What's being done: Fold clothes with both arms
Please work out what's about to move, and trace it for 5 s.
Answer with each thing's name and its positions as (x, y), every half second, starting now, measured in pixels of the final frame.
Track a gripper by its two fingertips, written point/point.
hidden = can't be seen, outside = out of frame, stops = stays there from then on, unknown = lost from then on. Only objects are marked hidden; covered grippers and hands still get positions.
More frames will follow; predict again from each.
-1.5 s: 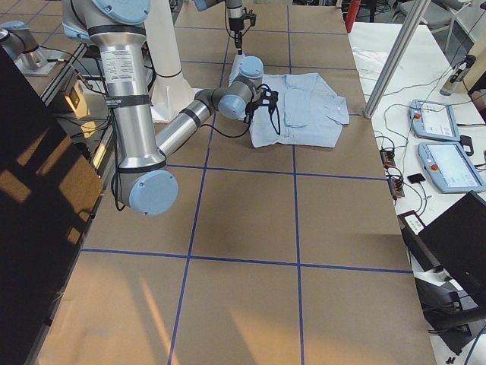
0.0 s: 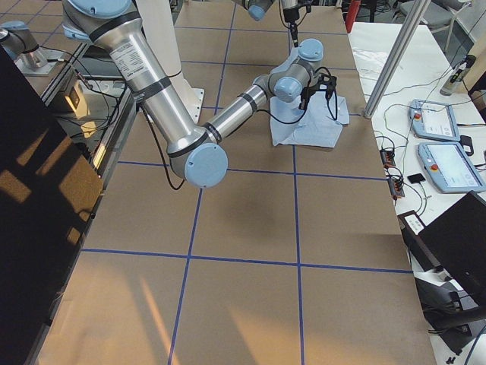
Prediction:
robot's left gripper: (296, 48)/(296, 48) (305, 54)/(305, 54) (310, 59)/(310, 59) (314, 63)/(314, 64) (314, 65)/(314, 65) (314, 65)/(314, 65) (314, 65)/(314, 65) (315, 57)/(315, 60) (314, 51)/(314, 56) stops
robot's right gripper: (304, 108)/(304, 108) (320, 112)/(320, 112) (326, 122)/(326, 122) (330, 125)/(329, 125) (330, 126)/(330, 126) (330, 128)/(330, 128) (330, 126)/(330, 127) (332, 122)/(330, 132) (309, 126)/(306, 142) (291, 136)/(288, 151) (288, 141)/(287, 148)

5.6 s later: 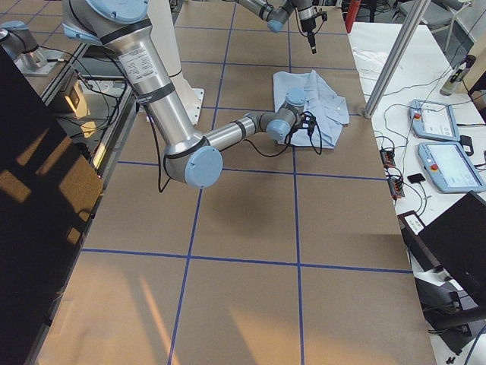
light blue shirt: (308, 110) (295, 119) (283, 127) (261, 132) (245, 134) stops
robot's left gripper: (313, 51)/(314, 55) (313, 50)/(313, 54) (310, 49)/(311, 52) (309, 50)/(310, 53) (309, 49)/(310, 53) (292, 64)/(294, 66) (273, 85)/(276, 88) (266, 92)/(268, 95) stops
robot's right gripper: (287, 142)/(287, 142) (274, 147)/(274, 147) (246, 147)/(246, 147) (201, 130)/(201, 130) (185, 117)/(185, 121) (226, 91)/(227, 110) (252, 86)/(252, 106) stops

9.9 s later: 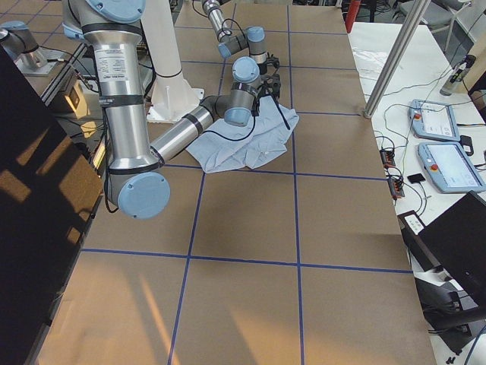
light blue shirt: (245, 134) (253, 129) (261, 124) (267, 122) (274, 119) (278, 118) stops
robot's left gripper: (262, 96)/(263, 97) (266, 94)/(266, 94) (288, 87)/(288, 87) (313, 93)/(313, 93) (323, 96)/(323, 96) (326, 88)/(328, 92) (314, 70)/(316, 74) (299, 52)/(300, 58) (291, 47)/(292, 52) stops
robot's right gripper: (257, 91)/(257, 111) (258, 91)/(258, 112) (259, 91)/(259, 112) (260, 91)/(260, 112) (261, 91)/(260, 112) (262, 93)/(261, 114) (260, 96)/(260, 116) (256, 102)/(257, 121) (247, 104)/(249, 118) (237, 109)/(241, 121) (235, 114)/(240, 125)

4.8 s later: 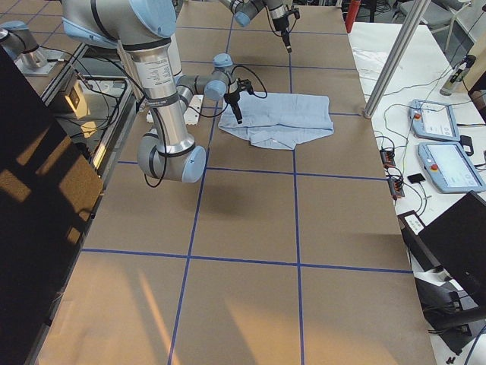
robot's left gripper: (289, 48)/(290, 53) (288, 49)/(289, 55) (288, 50)/(289, 55) (286, 53)/(287, 58) (283, 57)/(284, 62) (282, 58)/(283, 63) (282, 58)/(283, 63) (269, 68)/(271, 72) (247, 81)/(250, 86) (237, 87)/(239, 93) (232, 90)/(233, 96)
robot's right gripper: (235, 112)/(240, 123) (234, 118)/(239, 128) (234, 120)/(239, 130) (238, 121)/(243, 131) (238, 131)/(244, 141) (235, 140)/(241, 151) (247, 118)/(252, 129) (247, 108)/(252, 121) (242, 104)/(244, 118) stops

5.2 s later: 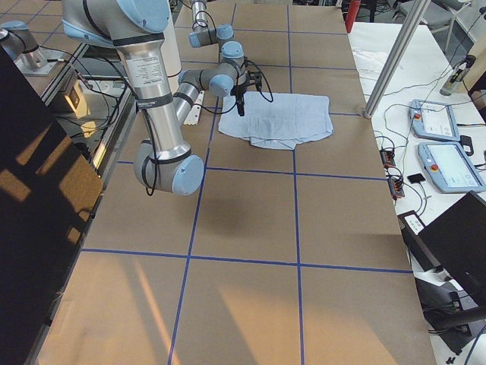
robot's right gripper: (241, 101)/(242, 116) (241, 100)/(242, 115) (242, 100)/(243, 115) (242, 100)/(243, 115) (242, 100)/(243, 115) (242, 102)/(241, 117) (235, 108)/(229, 121) (228, 114)/(218, 125) (226, 119)/(217, 129) stops

